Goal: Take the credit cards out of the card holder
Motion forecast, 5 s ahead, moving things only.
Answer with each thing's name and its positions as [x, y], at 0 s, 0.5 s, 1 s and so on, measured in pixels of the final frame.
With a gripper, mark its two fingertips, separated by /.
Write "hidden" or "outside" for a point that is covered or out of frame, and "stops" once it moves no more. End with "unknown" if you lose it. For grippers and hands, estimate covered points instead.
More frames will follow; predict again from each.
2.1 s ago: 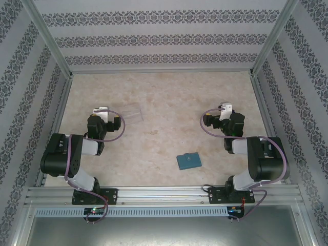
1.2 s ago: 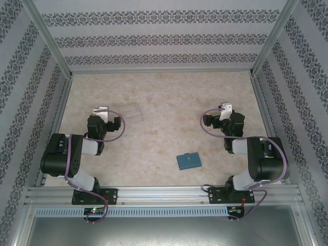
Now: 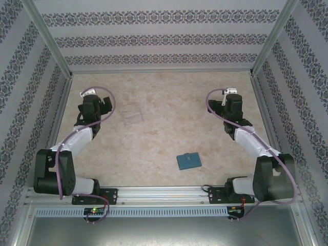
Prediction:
clear acrylic card stand: [132, 114] [132, 114] [132, 114] [132, 114] [136, 113] [146, 112] [157, 111] [160, 112] stops
robot's left gripper: [88, 104]/[105, 100] [111, 108]/[121, 105] [116, 112]/[121, 110] [119, 112]/[122, 111] [121, 111]/[121, 111] [124, 110]/[124, 110] [144, 106]/[144, 106] [151, 106]/[151, 106] [151, 108]/[151, 108] [149, 108]/[152, 108] [151, 106]/[156, 106]
robot's right gripper: [213, 101]/[230, 103] [210, 106]/[226, 108] [208, 108]/[224, 110] [208, 108]/[224, 110] [207, 108]/[223, 110] [206, 109]/[222, 110] [206, 109]/[222, 110] [207, 109]/[223, 110] [207, 109]/[223, 111] [205, 112]/[222, 113] [195, 121]/[210, 122]

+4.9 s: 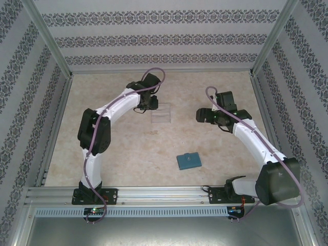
teal card holder: [189, 161] [189, 161] [189, 161] [189, 161] [187, 160] [180, 148] [169, 143] [163, 147] stops
robot's left gripper: [149, 107]/[153, 107] [165, 115]/[169, 115] [161, 116]/[166, 116] [159, 115]/[163, 115] [157, 114]/[161, 114] [140, 114]/[144, 113] [134, 121]/[138, 120] [131, 126]/[135, 125] [132, 126]/[137, 125] [136, 133]/[141, 131] [148, 136]/[153, 135]
robot's right gripper: [199, 115]/[214, 117] [187, 139]/[202, 144] [195, 151]/[202, 167] [192, 153]/[196, 169] [192, 153]/[196, 165] [179, 136]/[189, 143] [164, 133]/[175, 134] [158, 141]/[169, 140] [157, 139]/[170, 140] [162, 140]/[175, 143] [163, 139]/[174, 142]

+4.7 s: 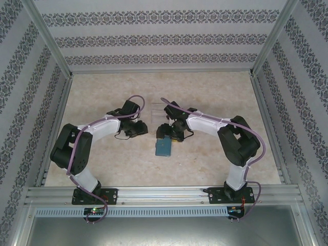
robot's left gripper: [141, 134]/[146, 132] [151, 138]/[155, 137] [158, 141]/[162, 140] [159, 147]/[163, 146] [157, 145]/[162, 145] [156, 145]/[163, 145] [157, 145]/[160, 145] [159, 144]/[159, 144] [154, 141]/[154, 141] [156, 144]/[161, 144] [159, 146]/[165, 146]
robot's right gripper: [160, 138]/[172, 140] [166, 139]/[175, 141] [166, 139]/[171, 141] [167, 141]/[168, 141] [167, 140]/[168, 141] [167, 141]/[168, 141] [167, 141]/[167, 141] [167, 141]/[167, 141] [169, 142]/[169, 142] stops

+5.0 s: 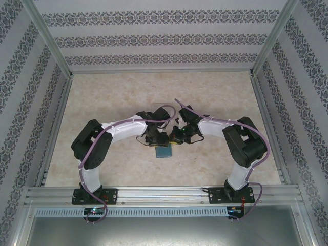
robot's left gripper: [159, 146]/[165, 146] [158, 146]/[164, 147] [160, 146]/[162, 147] [160, 145]/[160, 145] [153, 146]/[153, 146] [152, 146]/[152, 146] stops
robot's right gripper: [170, 142]/[170, 142] [170, 142]/[170, 142] [170, 142]/[170, 142] [170, 142]/[170, 142] [171, 141]/[172, 142] [168, 140]/[178, 142] [158, 135]/[173, 136] [156, 136]/[172, 136] [157, 137]/[172, 137] stops

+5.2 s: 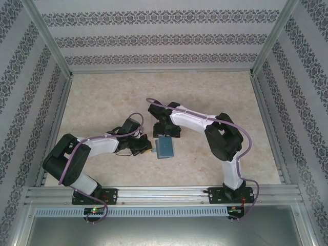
robot's left gripper: [152, 148]/[152, 148] [152, 148]/[152, 148] [149, 148]/[150, 148] [145, 142]/[149, 140] [158, 145]/[159, 144] [160, 149]/[161, 148] [160, 149]/[161, 149] [160, 149]/[161, 149] [160, 150]/[161, 149] [160, 150]/[161, 149] [157, 148]/[159, 147]
robot's right gripper: [159, 136]/[173, 137] [163, 135]/[170, 135] [166, 134]/[167, 134] [163, 134]/[163, 134] [165, 133]/[165, 133] [168, 135]/[172, 135] [171, 138]/[178, 138] [171, 143]/[183, 144] [166, 143]/[180, 147] [176, 148]/[183, 150] [176, 147]/[176, 147]

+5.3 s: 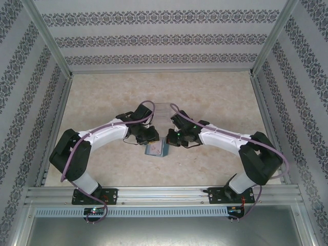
teal card holder: [157, 147] [157, 142] [158, 143] [161, 144] [162, 144] stops
robot's right gripper: [168, 142]/[168, 142] [169, 139]/[169, 139] [170, 139]/[171, 139] [173, 140]/[176, 140] [177, 143]/[189, 141] [179, 142]/[191, 138] [174, 137]/[182, 136] [167, 139]/[170, 140] [165, 140]/[168, 141] [164, 143]/[167, 144] [163, 143]/[166, 144]

